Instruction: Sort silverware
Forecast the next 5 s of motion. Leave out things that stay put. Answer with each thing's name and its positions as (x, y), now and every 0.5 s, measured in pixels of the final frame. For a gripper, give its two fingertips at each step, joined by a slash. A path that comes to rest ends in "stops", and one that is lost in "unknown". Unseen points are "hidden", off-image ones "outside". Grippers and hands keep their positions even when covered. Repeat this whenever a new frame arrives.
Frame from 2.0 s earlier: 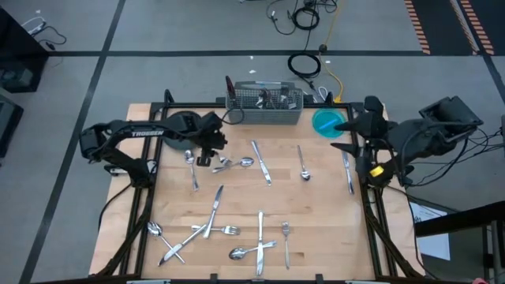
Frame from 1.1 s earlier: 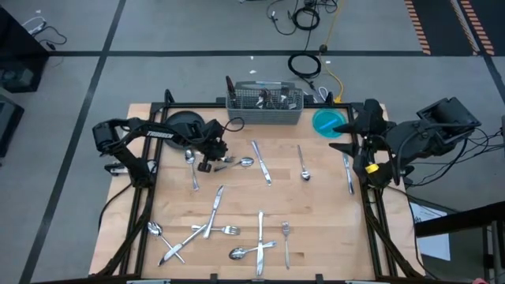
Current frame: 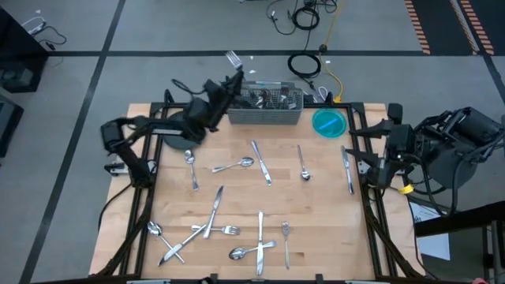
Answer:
silver fork: (240, 72) (277, 84) (277, 83) (278, 81) (279, 84) (281, 87) (283, 91) (283, 98) stops
robot's left gripper: (243, 71)/(243, 71) (279, 78)/(279, 78) (279, 87)/(279, 87) (282, 78)/(282, 78) (278, 74)/(278, 74) (282, 86)/(282, 86) (280, 87)/(283, 88) (282, 87)/(286, 89) (285, 88)/(288, 92) (238, 153)/(237, 158) (202, 199)/(204, 203)
robot's right gripper: (345, 149)/(349, 133) (345, 149)/(349, 133) (345, 151)/(348, 136) (345, 154)/(348, 138) (345, 156)/(347, 139) (345, 158)/(347, 141) (345, 160)/(347, 143) (346, 160)/(347, 143) (349, 158)/(349, 142) stops

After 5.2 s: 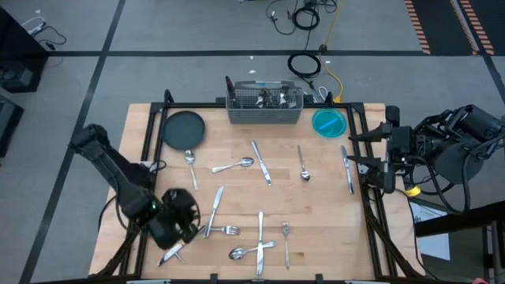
silver table knife: (182, 245) (182, 245) (182, 245) (182, 247) (182, 249) (182, 249) (182, 249) (181, 248) (180, 247) (188, 234) (190, 189)
robot's left gripper: (196, 214)/(199, 218) (188, 238)/(191, 242) (190, 238)/(192, 242) (190, 242)/(192, 245) (187, 240)/(190, 243) (189, 238)/(195, 244) (187, 235)/(196, 242) (186, 234)/(192, 239) (187, 233)/(188, 234) (194, 221)/(195, 222) (204, 176)/(205, 177)
robot's right gripper: (346, 156)/(348, 140) (343, 165)/(344, 148) (343, 170)/(343, 154) (343, 170)/(343, 154) (343, 170)/(343, 153) (343, 170)/(343, 153) (343, 170)/(343, 153) (343, 170)/(343, 153) (343, 170)/(343, 154) (343, 166)/(344, 149) (347, 155)/(348, 139)

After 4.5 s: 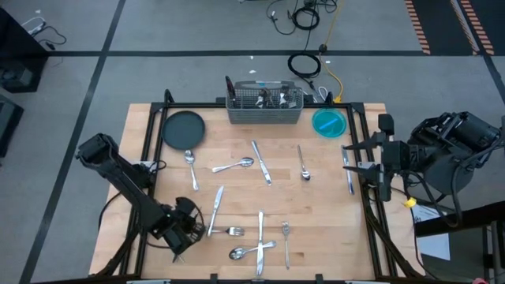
silver table knife: (188, 234) (190, 189) (200, 131) (224, 87) (237, 72) (235, 79) (231, 86) (232, 92) (234, 95) (238, 96) (241, 96)
robot's left gripper: (194, 221)/(195, 222) (204, 176)/(205, 177) (203, 111)/(205, 112) (228, 72)/(229, 73) (241, 62)/(242, 63) (234, 69)/(235, 70) (229, 79)/(230, 80) (234, 88)/(235, 88) (236, 94)/(237, 95) (236, 95)/(241, 99) (237, 90)/(241, 97)
robot's right gripper: (343, 166)/(344, 149) (347, 155)/(348, 139) (346, 156)/(348, 140) (346, 156)/(348, 140) (346, 156)/(348, 140) (346, 156)/(348, 140) (346, 152)/(349, 136) (345, 145)/(348, 130) (344, 146)/(348, 130) (344, 146)/(348, 131) (341, 134)/(347, 119)

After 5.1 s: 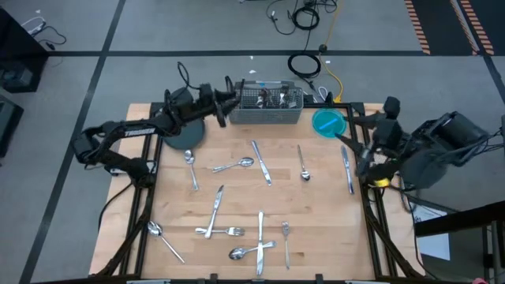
robot's left gripper: (238, 96)/(242, 103) (247, 120)/(249, 128) (252, 127)/(252, 130) (250, 132)/(250, 132) (270, 127)/(270, 127) (213, 87)/(213, 87) (240, 130)/(240, 130) (250, 137)/(250, 137) (255, 138)/(255, 138) (258, 147)/(258, 147) (256, 139)/(256, 139)
robot's right gripper: (335, 133)/(343, 118) (313, 135)/(322, 122) (297, 154)/(307, 146) (287, 166)/(297, 161) (285, 169)/(294, 164) (300, 175)/(310, 170) (305, 173)/(315, 168) (305, 174)/(315, 169) stops

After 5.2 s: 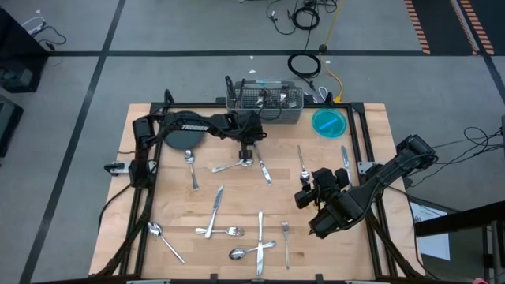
silver table knife: (262, 163) (262, 163) (262, 163) (262, 163) (262, 163) (262, 163) (262, 174) (263, 186) (264, 192) stops
robot's left gripper: (256, 140)/(256, 140) (269, 137)/(269, 137) (281, 142)/(281, 142) (277, 187)/(277, 187) (267, 148)/(267, 148) (264, 141)/(264, 141) (254, 152)/(254, 152) (260, 176)/(260, 176) stops
robot's right gripper: (301, 177)/(311, 172) (301, 178)/(311, 173) (300, 179)/(310, 174) (302, 184)/(311, 178) (301, 184)/(310, 178) (299, 184)/(309, 178) (299, 184)/(308, 178) (287, 188)/(296, 183) (266, 199)/(273, 194) (257, 189)/(269, 181) (259, 191)/(271, 182)

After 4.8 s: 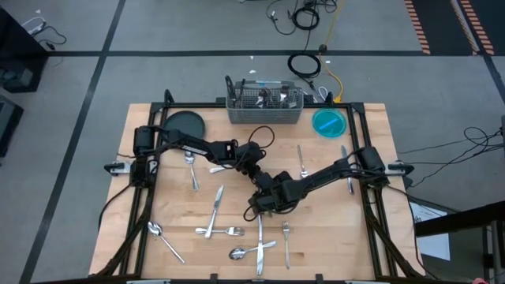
silver table knife: (265, 194) (265, 194) (263, 196) (263, 200) (263, 204) (262, 206) stops
robot's left gripper: (261, 176)/(261, 176) (260, 175)/(260, 175) (259, 177)/(259, 177) (259, 178)/(259, 178) (257, 182)/(257, 182) (253, 180)/(253, 180) (254, 181)/(254, 181) (251, 182)/(251, 182) (247, 178)/(247, 179) (240, 178)/(240, 179) (243, 182)/(240, 186)
robot's right gripper: (257, 191)/(269, 182) (264, 190)/(276, 183) (260, 191)/(269, 185) (258, 192)/(266, 187) (256, 196)/(262, 191) (253, 208)/(260, 202) (249, 204)/(256, 197) (255, 204)/(260, 199) (263, 205)/(263, 205) (265, 208)/(265, 208) (265, 209)/(265, 209)

